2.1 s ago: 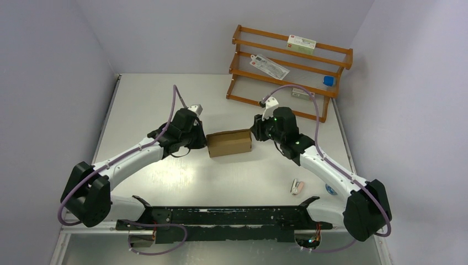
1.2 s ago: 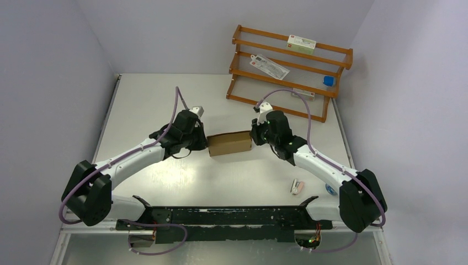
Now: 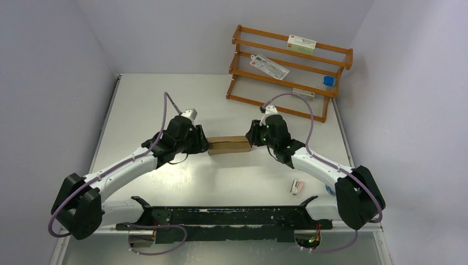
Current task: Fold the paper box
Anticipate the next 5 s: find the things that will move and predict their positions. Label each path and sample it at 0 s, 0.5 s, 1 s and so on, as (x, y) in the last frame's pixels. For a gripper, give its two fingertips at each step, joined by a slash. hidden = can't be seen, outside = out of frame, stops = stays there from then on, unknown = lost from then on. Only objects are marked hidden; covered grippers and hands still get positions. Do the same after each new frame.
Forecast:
robot's left gripper: (202, 146)/(210, 145) (203, 142)/(214, 140) (208, 141)/(214, 139) (207, 139)/(213, 137) (208, 139)/(213, 137) (202, 142)/(211, 137) (203, 141)/(212, 136) (206, 144)/(209, 141) (201, 144)/(206, 139) stops
robot's right gripper: (247, 134)/(253, 133) (247, 134)/(254, 133) (245, 131)/(251, 130) (249, 123)/(256, 123) (249, 133)/(254, 133) (249, 134)/(252, 134) (248, 134)/(251, 134) stops

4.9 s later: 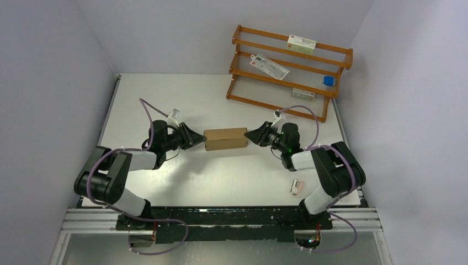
brown cardboard box: (225, 139) (225, 139) (225, 139) (224, 138) (224, 139) (224, 139) (224, 140) (224, 140) (224, 143) (218, 149) (216, 148)
robot's left gripper: (203, 140)/(205, 139) (203, 138)/(204, 137) (197, 138)/(202, 135) (200, 134)/(205, 131) (203, 132)/(205, 131) (201, 133)/(205, 132) (189, 121)/(196, 119) (183, 144)/(192, 142) (179, 145)/(189, 143) (147, 130)/(162, 129) (133, 136)/(154, 133)
robot's right gripper: (246, 135)/(248, 135) (246, 137)/(247, 137) (245, 136)/(247, 136) (244, 131)/(248, 132) (244, 133)/(246, 134) (246, 130)/(255, 130) (230, 126)/(242, 116) (219, 141)/(226, 129) (219, 147)/(224, 137) (217, 154)/(222, 142) (214, 159)/(216, 144)

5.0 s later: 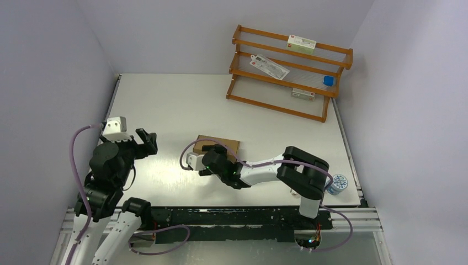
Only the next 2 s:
robot's left gripper: (133, 136)/(154, 133) (136, 136)/(158, 135) (130, 137)/(154, 135) (122, 140)/(145, 138) (131, 137)/(154, 136)
robot's right gripper: (213, 159)/(216, 144) (222, 166)/(228, 147) (248, 132)/(268, 126) (281, 130)/(302, 133) (287, 135)/(307, 137)

